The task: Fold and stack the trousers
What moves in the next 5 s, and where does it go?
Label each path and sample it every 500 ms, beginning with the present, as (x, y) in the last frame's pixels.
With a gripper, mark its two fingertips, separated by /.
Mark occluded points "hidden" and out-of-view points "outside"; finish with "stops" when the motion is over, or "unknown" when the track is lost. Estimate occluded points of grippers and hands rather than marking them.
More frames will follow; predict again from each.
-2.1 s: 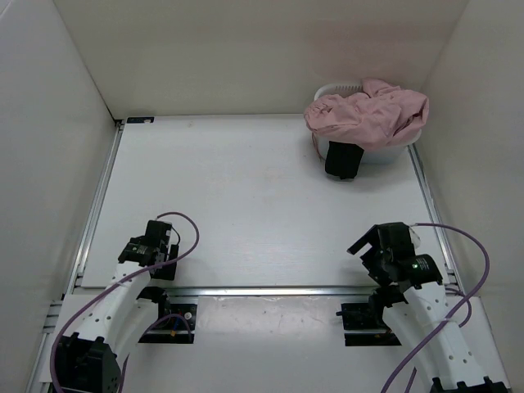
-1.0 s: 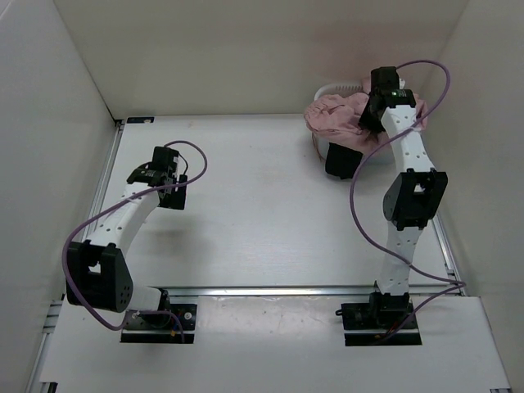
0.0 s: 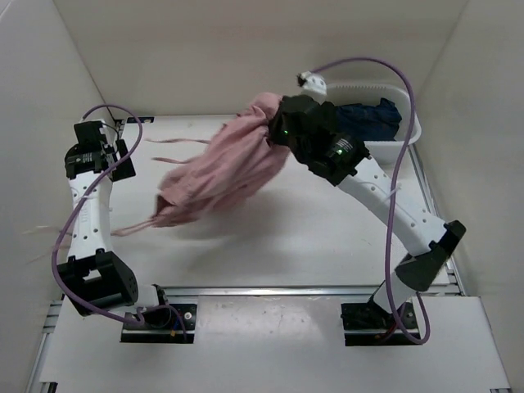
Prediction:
pink trousers: (227, 168) (264, 207) (264, 211) (265, 221) (262, 226) (259, 225) (255, 223) (251, 217) stops
robot's left gripper: (94, 183)/(124, 174) (111, 195)/(140, 190) (162, 195)/(189, 197) (217, 209)/(219, 210) (162, 228)/(163, 228) (146, 234)/(149, 234) (145, 217)/(148, 218) (112, 198)/(113, 197) (111, 242)/(133, 237) (154, 208)/(179, 207) (170, 211)/(170, 211)
robot's right gripper: (270, 123)/(275, 124) (274, 211)/(301, 201) (254, 248)/(272, 233) (301, 248)/(301, 248) (326, 183)/(326, 183) (277, 259)/(300, 242) (285, 300)/(294, 286) (330, 225)/(330, 225) (372, 228)/(372, 228) (371, 227)/(371, 227) (364, 204)/(364, 204)

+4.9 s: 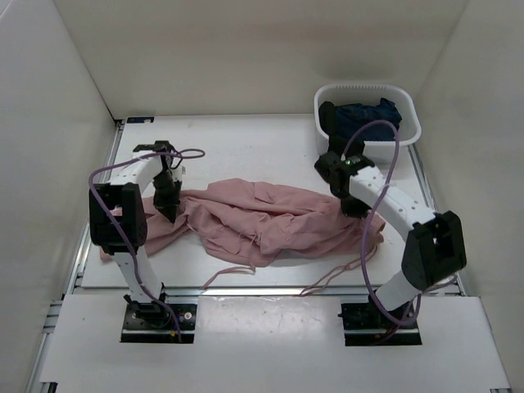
pink trousers: (247, 221) (250, 201) (252, 201) (250, 192) (251, 194) (249, 197) (242, 203) (242, 207) (246, 207) (251, 199) (268, 178)
robot's left gripper: (173, 220)/(174, 220) (145, 177)/(160, 177) (165, 227)/(180, 232) (153, 160)/(153, 160) (141, 257)/(163, 261) (163, 204)/(188, 207) (174, 222)/(175, 222) (196, 239)/(216, 250) (182, 222)/(206, 231) (179, 193)/(179, 193) (166, 196)/(178, 198)
robot's right gripper: (366, 216)/(366, 216) (370, 164)/(370, 164) (361, 191)/(361, 191) (366, 178)/(366, 178) (367, 204)/(367, 204) (365, 208)/(365, 208) (365, 212)/(365, 212) (367, 212)/(367, 212) (366, 213)/(366, 213) (373, 186)/(373, 186) (379, 190)/(379, 190)

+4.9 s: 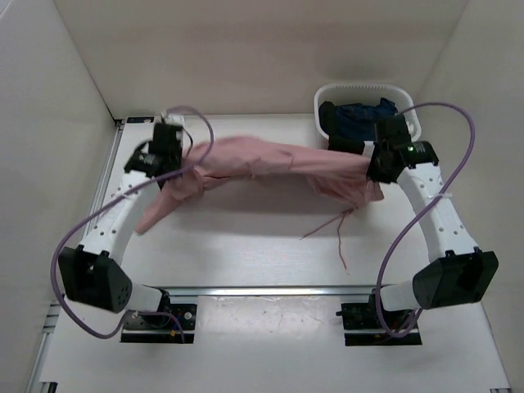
pink trousers: (266, 170) (277, 211) (272, 211) (266, 209) (258, 206) (260, 195) (253, 196) (251, 197) (250, 197) (250, 197) (247, 194)
robot's left gripper: (165, 168)/(170, 169) (155, 203)/(182, 207) (157, 204)/(183, 205) (150, 213)/(151, 213) (111, 207)/(112, 207) (135, 173)/(158, 178) (91, 198)/(110, 190) (104, 224)/(122, 214) (123, 234)/(136, 223) (132, 222)/(132, 222) (102, 228)/(102, 227)
robot's right gripper: (377, 178)/(377, 178) (391, 207)/(391, 207) (388, 213)/(388, 213) (391, 213)/(391, 213) (387, 213)/(387, 213) (379, 214)/(379, 214) (373, 215)/(373, 215) (373, 216)/(373, 216) (374, 218)/(374, 218) (377, 218)/(377, 218) (374, 199)/(374, 199)

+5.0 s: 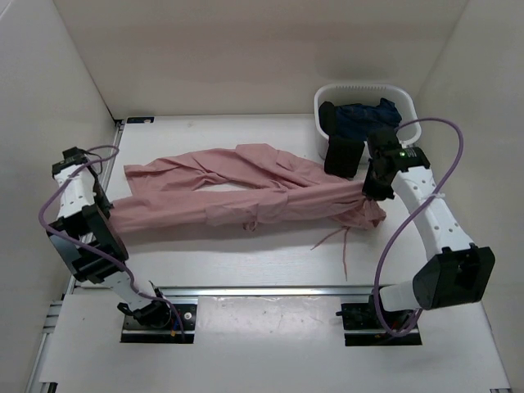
pink trousers: (247, 193) (245, 214) (247, 215) (246, 218) (246, 216) (249, 202) (258, 227) stops
robot's left gripper: (102, 227)/(102, 227) (73, 241)/(102, 230) (93, 279)/(117, 261) (116, 264)/(117, 263) (112, 261)/(113, 261) (100, 247)/(101, 246) (91, 263)/(95, 261) (75, 263)/(99, 249) (109, 185)/(134, 176) (129, 179)/(150, 170) (140, 175)/(140, 175)
robot's right gripper: (374, 199)/(374, 199) (383, 216)/(383, 216) (383, 211)/(406, 227) (391, 210)/(398, 238) (385, 219)/(377, 245) (391, 184)/(391, 184) (384, 253)/(391, 276) (390, 221)/(405, 242) (377, 198)/(394, 216) (364, 204)/(379, 222) (371, 217)/(371, 217)

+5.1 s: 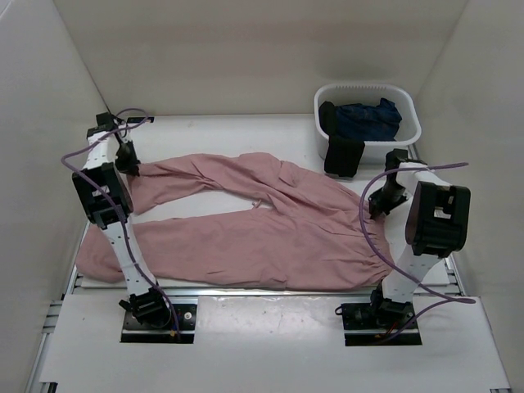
pink trousers: (258, 231) (264, 238) (265, 240) (264, 241) (265, 237) (265, 223) (256, 230) (254, 232) (257, 231) (262, 231) (258, 254)
robot's left gripper: (137, 174)/(138, 174) (140, 233)/(144, 231) (122, 209)/(149, 200) (120, 245)/(141, 237) (127, 229)/(127, 229) (104, 170)/(104, 170) (91, 215)/(118, 205) (124, 200)/(147, 193) (137, 189)/(138, 189) (94, 184)/(95, 184) (102, 271)/(103, 270)
robot's right gripper: (373, 216)/(373, 216) (383, 211)/(383, 211) (385, 213)/(385, 213) (387, 215)/(387, 215) (388, 209)/(388, 209) (391, 189)/(391, 189) (390, 204)/(390, 204) (391, 202)/(391, 202) (393, 194)/(393, 194) (403, 202)/(403, 202) (399, 257)/(399, 257)

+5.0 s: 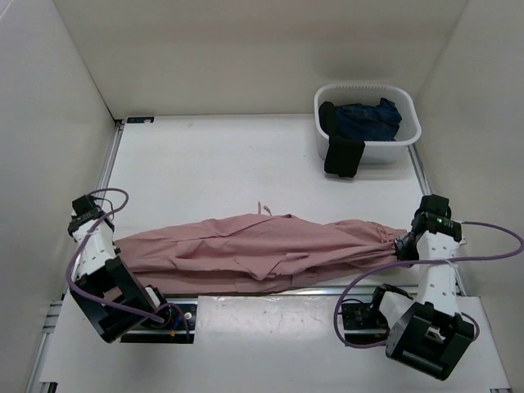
pink trousers: (258, 255) (255, 255) (256, 255) (258, 254) (259, 244) (257, 234) (256, 234) (250, 234) (242, 230) (250, 236) (258, 245)
robot's left gripper: (102, 270)/(102, 270) (91, 263)/(95, 261) (59, 238)/(89, 224) (114, 279)/(136, 276) (113, 210)/(135, 208) (92, 255)/(121, 246) (110, 280)/(118, 276) (107, 262)/(107, 262) (86, 184)/(86, 184) (114, 283)/(114, 283) (90, 291)/(119, 282)
robot's right gripper: (400, 257)/(400, 257) (397, 254)/(400, 259) (400, 215)/(419, 236) (361, 251)/(361, 251) (363, 218)/(363, 218) (386, 217)/(396, 228) (382, 235)/(394, 250) (385, 240)/(385, 240) (391, 184)/(391, 184) (401, 236)/(401, 236) (410, 220)/(425, 237)

